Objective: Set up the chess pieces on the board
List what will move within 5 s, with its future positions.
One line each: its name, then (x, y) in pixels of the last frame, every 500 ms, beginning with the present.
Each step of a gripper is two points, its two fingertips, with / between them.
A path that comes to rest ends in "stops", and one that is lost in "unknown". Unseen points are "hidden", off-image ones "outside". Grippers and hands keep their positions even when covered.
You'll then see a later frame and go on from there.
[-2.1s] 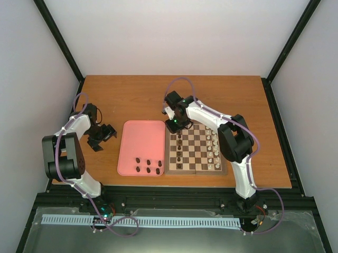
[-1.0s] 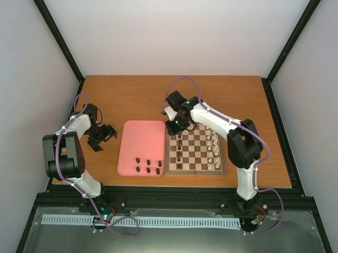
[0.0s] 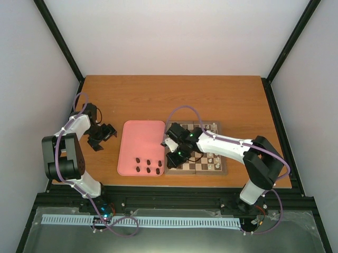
robot's right gripper: (169, 166)/(170, 165) (170, 167)/(172, 166) (171, 167)/(173, 166) (170, 167)/(174, 165) (165, 161)/(172, 157) (144, 154)/(158, 143) (136, 162)/(144, 153) (136, 162)/(142, 155) (137, 161)/(140, 157) (139, 155)/(139, 155) (164, 130)/(164, 130)

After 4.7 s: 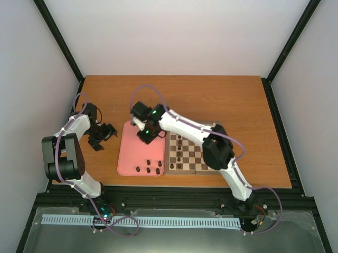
robot's right gripper: (146, 140)/(147, 139) (167, 132)/(168, 132) (174, 131)/(175, 131) (175, 131)/(175, 131) (173, 129)/(174, 129) (172, 131)/(175, 129) (170, 131)/(175, 128) (149, 144)/(155, 138) (144, 162)/(149, 156) (145, 164)/(150, 158) (147, 164)/(150, 162)

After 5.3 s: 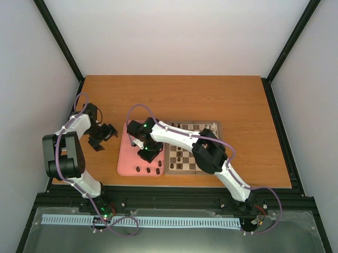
robot's right gripper: (150, 160)/(151, 159) (172, 131)/(173, 130) (172, 135)/(173, 134) (173, 135)/(174, 135) (173, 136)/(174, 135) (173, 137)/(175, 136) (172, 137)/(176, 135) (154, 152)/(161, 146) (153, 162)/(159, 157) (153, 162)/(160, 156) (151, 169)/(158, 163)

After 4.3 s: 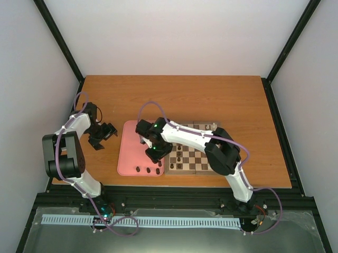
robot's right gripper: (154, 162)/(161, 157) (152, 166)/(158, 159) (153, 171)/(159, 164) (155, 172)/(161, 167) (156, 171)/(161, 167) (156, 171)/(158, 169) (155, 165)/(156, 163) (171, 138)/(173, 137) stops

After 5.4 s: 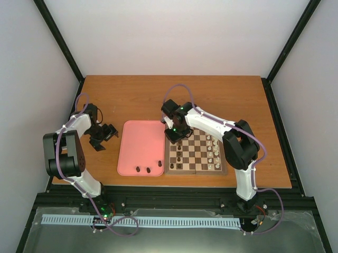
robot's right gripper: (173, 142)/(174, 141) (172, 142)/(175, 141) (170, 139)/(177, 135) (153, 142)/(170, 132) (152, 157)/(162, 150) (153, 168)/(162, 161) (156, 166)/(163, 161) (158, 163)/(160, 162) (163, 152)/(164, 151) (174, 149)/(175, 148) (175, 146)/(176, 145)

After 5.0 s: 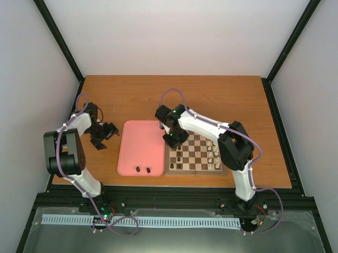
robot's right gripper: (175, 146)/(176, 145) (173, 145)/(174, 144) (173, 146)/(174, 145) (173, 147)/(175, 146) (172, 148)/(175, 146) (170, 147)/(176, 143) (164, 136)/(171, 131) (147, 158)/(153, 152) (146, 168)/(152, 162) (145, 170)/(149, 166) (147, 170)/(149, 168)

